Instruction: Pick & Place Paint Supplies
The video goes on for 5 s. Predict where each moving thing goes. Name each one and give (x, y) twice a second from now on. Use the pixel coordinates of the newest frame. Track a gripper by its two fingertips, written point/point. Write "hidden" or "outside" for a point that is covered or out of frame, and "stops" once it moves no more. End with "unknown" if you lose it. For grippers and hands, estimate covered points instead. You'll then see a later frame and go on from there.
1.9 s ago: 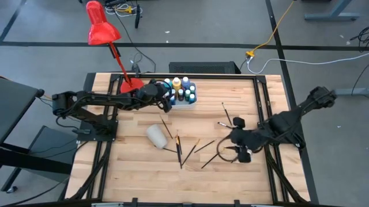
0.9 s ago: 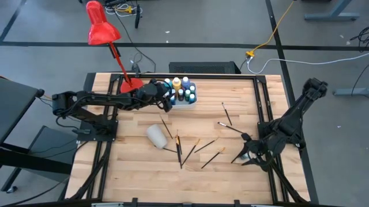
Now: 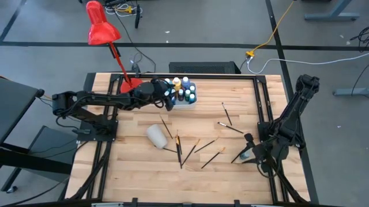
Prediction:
small teal paint bottle: (246, 155) (246, 155) (246, 154) (243, 152) (241, 120) (220, 108) (186, 105) (182, 101) hidden hidden hidden
black paintbrush with pale tip: (239, 154) (239, 154) (238, 154) (232, 148) (228, 144) stops
robot's left gripper: (175, 85)/(179, 91) (176, 86)/(179, 92) (176, 86)/(179, 92) (176, 86)/(179, 92) (176, 86)/(179, 92) (175, 82)/(178, 87) (169, 77)/(173, 83) stops
robot's right gripper: (242, 163)/(238, 155) (242, 161)/(239, 153) (241, 159)/(239, 152) (238, 158)/(236, 152) (238, 117)/(240, 113) (215, 104)/(217, 100) (180, 101)/(184, 97) (176, 97)/(180, 93) stops

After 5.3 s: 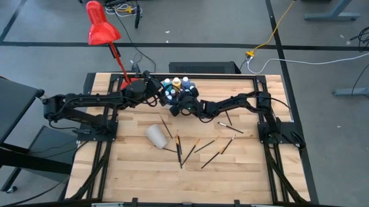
white plastic cup: (157, 136) (157, 136) (157, 136) (157, 137) (155, 139) (147, 142) (143, 141) (138, 141) (132, 141) (128, 142) (125, 145)
thin black paintbrush: (165, 149) (165, 149) (165, 149) (165, 150) (163, 154) (152, 181) (145, 196) (141, 200) (143, 198) stops
robot's left gripper: (167, 78)/(171, 84) (167, 88)/(170, 94) (153, 113)/(155, 118) (150, 121)/(152, 127) (154, 127)/(156, 131) (156, 130)/(156, 131) (156, 119)/(157, 122) (147, 126)/(148, 131) (141, 122)/(143, 127) (131, 126)/(134, 130) (128, 136)/(130, 139)
robot's right gripper: (172, 98)/(178, 93) (173, 101)/(178, 95) (178, 109)/(182, 102) (177, 111)/(181, 104) (176, 113)/(180, 105) (177, 113)/(180, 106) (177, 114)/(180, 106) (176, 117)/(179, 109) stops

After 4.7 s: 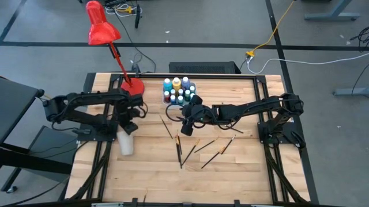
white plastic cup: (126, 142) (125, 147) (125, 151) (133, 140) (143, 119) (144, 115) stops
robot's left gripper: (126, 131)/(129, 135) (128, 138)/(130, 140) (125, 141)/(126, 142) (137, 133)/(137, 133) (146, 110)/(146, 110) (148, 120)/(148, 120) (147, 118)/(148, 121) (147, 112)/(149, 116) (143, 142)/(145, 146) (141, 182)/(144, 185) (144, 193)/(147, 195)

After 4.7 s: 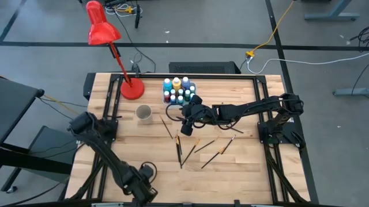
thin black paintbrush: hidden hidden hidden hidden hidden (155, 136) (155, 111) (152, 101) (149, 105) (148, 110) hidden
robot's left gripper: (143, 187)/(146, 190) (143, 194)/(146, 196) (143, 194)/(146, 196) (151, 184)/(151, 184) (147, 168)/(147, 168) (155, 134)/(155, 134) (156, 101)/(156, 101) (153, 97)/(153, 97) (149, 100)/(149, 100) (147, 103)/(150, 104) (155, 99)/(159, 101)
robot's right gripper: (177, 117)/(179, 109) (176, 121)/(179, 113) (177, 121)/(179, 113) (177, 121)/(179, 113) (177, 121)/(179, 114) (177, 123)/(179, 116) (177, 127)/(179, 120) (182, 131)/(184, 123) (182, 130)/(184, 123) (181, 130)/(183, 123) (175, 128)/(177, 121)

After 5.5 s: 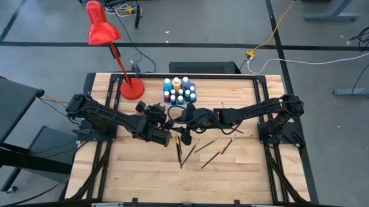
black paintbrush with silver band: (231, 128) (231, 128) (231, 128) (231, 128) (231, 128) (230, 128) (229, 129) (227, 130) (224, 130) (220, 129) (214, 128)
robot's left gripper: (160, 103)/(164, 106) (161, 104)/(165, 107) (163, 108)/(167, 111) (165, 110)/(169, 113) (166, 110)/(169, 113) (173, 108)/(176, 112) (174, 108)/(178, 112) (174, 105)/(178, 108) (171, 112)/(175, 115) (181, 124)/(181, 129) (193, 123)/(193, 127)
robot's right gripper: (171, 128)/(173, 120) (171, 130)/(173, 122) (196, 132)/(197, 124) (231, 113)/(235, 106) (220, 126)/(223, 120) (219, 126)/(223, 120) (220, 123)/(221, 122) (210, 121)/(211, 121) (217, 113)/(217, 113) (217, 126)/(217, 125) (210, 124)/(210, 123)

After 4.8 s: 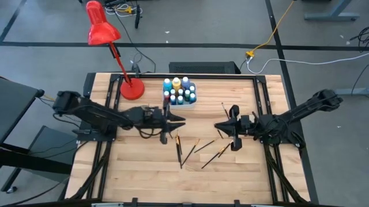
black paintbrush with silver band: (218, 129) (208, 126) (199, 123) (191, 120) (190, 120) (191, 121) (180, 120) (150, 110) (146, 110) hidden hidden
robot's left gripper: (185, 120)/(185, 123) (199, 122)/(199, 130) (199, 117)/(200, 127) (199, 114)/(200, 124) (198, 115)/(200, 124) (199, 120)/(199, 121) (188, 120)/(189, 121) (147, 101)/(148, 102) (142, 106)/(143, 106) (141, 107)/(143, 108) (146, 106)/(149, 109)
robot's right gripper: (215, 125)/(215, 125) (203, 123)/(203, 122) (199, 117)/(199, 117) (190, 117)/(190, 117) (190, 117)/(190, 117) (190, 120)/(190, 117) (191, 136)/(192, 128) (192, 139)/(192, 132) stops

